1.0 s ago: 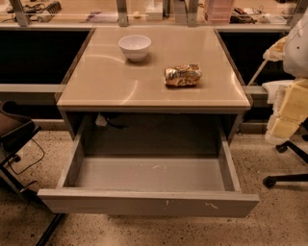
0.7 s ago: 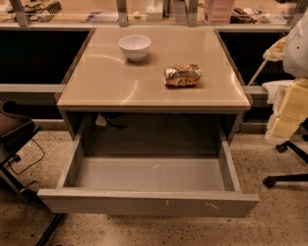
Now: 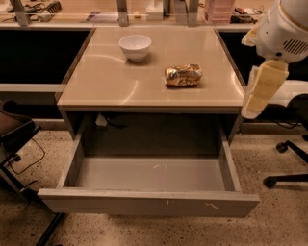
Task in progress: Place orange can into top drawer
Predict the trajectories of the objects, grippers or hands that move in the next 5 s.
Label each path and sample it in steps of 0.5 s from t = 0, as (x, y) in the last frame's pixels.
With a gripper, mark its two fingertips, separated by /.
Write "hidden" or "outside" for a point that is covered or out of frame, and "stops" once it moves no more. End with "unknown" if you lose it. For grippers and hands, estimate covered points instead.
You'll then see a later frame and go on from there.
orange can: (183, 75) (183, 75) (183, 75) (183, 75) (183, 75) (183, 75) (183, 75) (183, 75) (182, 74) (190, 68) (209, 49)
yellow-fingered robot gripper: (248, 116)/(245, 103) (230, 103)/(228, 90) (212, 91)/(210, 77) (197, 84)/(196, 70) (176, 80)/(176, 65) (172, 83)/(172, 68) (170, 84)/(171, 68) (169, 84)/(169, 68) (167, 83)/(168, 70) (172, 75)/(174, 62) (186, 54)/(190, 39)

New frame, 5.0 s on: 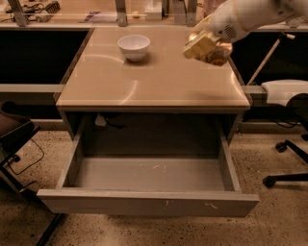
orange can: (209, 49) (209, 47) (205, 57) (194, 88) (179, 124) (177, 128) (173, 139) (173, 148) (174, 155) (176, 159) (176, 159)
yellow-fingered robot gripper: (186, 54)/(190, 39) (181, 50)/(186, 34) (175, 60)/(180, 45) (167, 89)/(172, 74) (152, 123)/(157, 112) (152, 127)/(157, 116) (151, 137)/(156, 127) (152, 145)/(158, 136) (155, 152)/(160, 143) (157, 155)/(163, 146) (157, 155)/(162, 146)

